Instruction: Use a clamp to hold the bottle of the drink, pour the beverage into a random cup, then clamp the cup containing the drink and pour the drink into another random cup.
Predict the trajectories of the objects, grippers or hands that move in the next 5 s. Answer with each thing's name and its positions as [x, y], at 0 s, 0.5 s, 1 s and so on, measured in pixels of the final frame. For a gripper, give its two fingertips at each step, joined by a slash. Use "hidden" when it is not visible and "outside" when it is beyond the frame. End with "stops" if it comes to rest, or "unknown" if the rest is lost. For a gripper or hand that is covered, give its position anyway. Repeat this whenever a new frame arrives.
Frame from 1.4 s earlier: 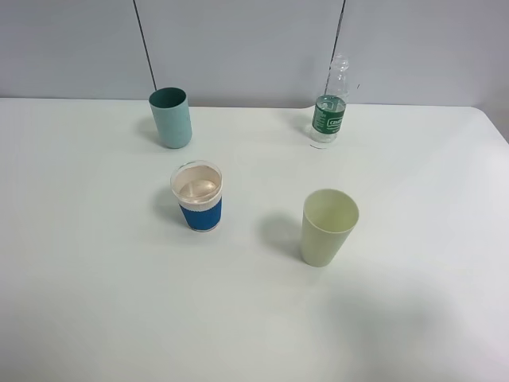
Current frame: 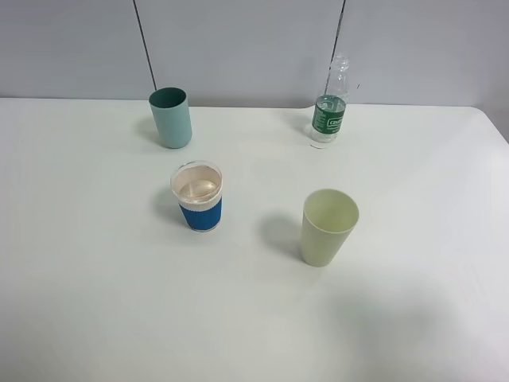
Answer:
black two-finger gripper: outside outside [25, 248]/[0, 219] [68, 250]/[26, 217] [121, 247]/[61, 212] [143, 241]/[87, 208] [167, 239]/[115, 206] [188, 235]/[141, 201] [204, 230]/[158, 196] [218, 222]/[174, 189] [225, 214]/[181, 182]

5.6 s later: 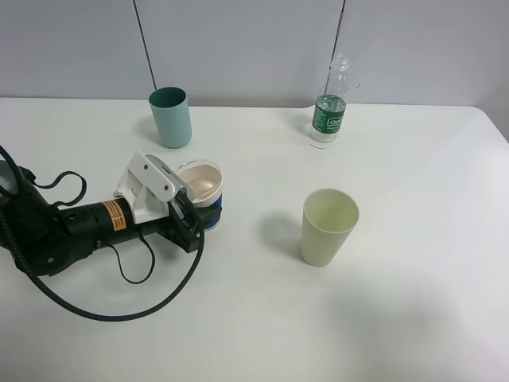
clear cup with blue sleeve: [198, 195] [195, 188] [159, 151] [128, 121] [122, 100] [106, 71] [107, 69] [117, 68] [124, 66] [125, 64] [125, 62]
black two-finger gripper: [222, 208]/[187, 184] [219, 201]/[184, 177] [187, 156]/[149, 141] [156, 122]/[121, 111] [149, 106]/[117, 96] [135, 86]/[104, 72] [134, 93]/[106, 70] [144, 97]/[116, 68] [147, 99]/[121, 65] [144, 100]/[123, 62] [141, 102]/[122, 58]

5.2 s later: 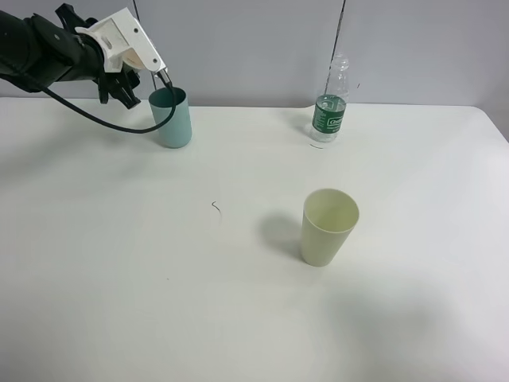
clear cup with blue sleeve: [126, 61] [125, 59] [123, 58] [123, 55] [123, 52] [123, 49] [124, 44] [128, 34] [134, 21] [137, 17] [133, 21]
black two-finger gripper: [140, 102]/[122, 57] [136, 105]/[118, 54] [133, 109]/[115, 52] [131, 107]/[114, 47] [130, 105]/[113, 42] [127, 103]/[113, 37] [124, 98]/[114, 30] [122, 90]/[117, 20] [122, 76]/[122, 9] [126, 74]/[124, 5] [134, 79]/[122, 11]

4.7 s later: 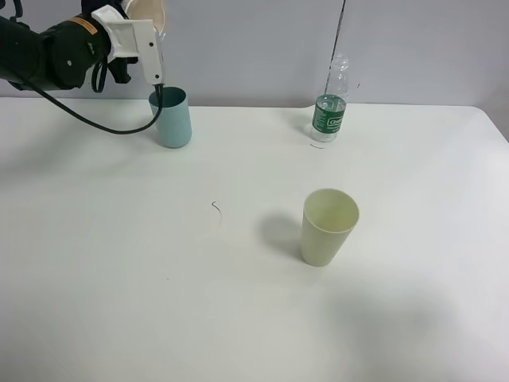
clear cup with blue sleeve: [136, 19] [129, 21] [93, 18] [62, 60] [98, 95] [133, 138] [150, 163] [162, 188] [165, 205] stops
black two-finger gripper: [130, 80]/[122, 6] [137, 76]/[120, 14] [120, 35]/[83, 16] [100, 72]/[51, 54] [133, 110]/[84, 89] [162, 153]/[120, 129] [175, 179]/[136, 154] [186, 203]/[148, 178] [190, 221]/[150, 192] [188, 212]/[142, 177] [173, 181]/[131, 147]

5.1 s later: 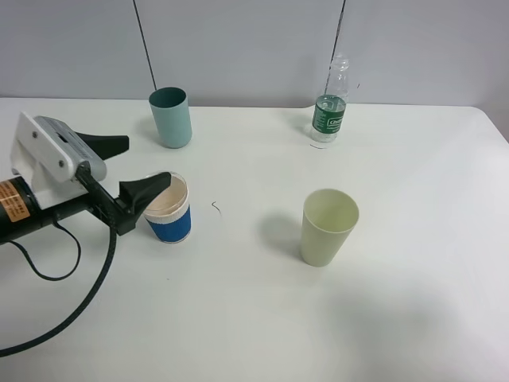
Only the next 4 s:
black two-finger gripper: [171, 176]/[129, 142] [96, 120]/[20, 93] outside outside outside outside outside outside outside

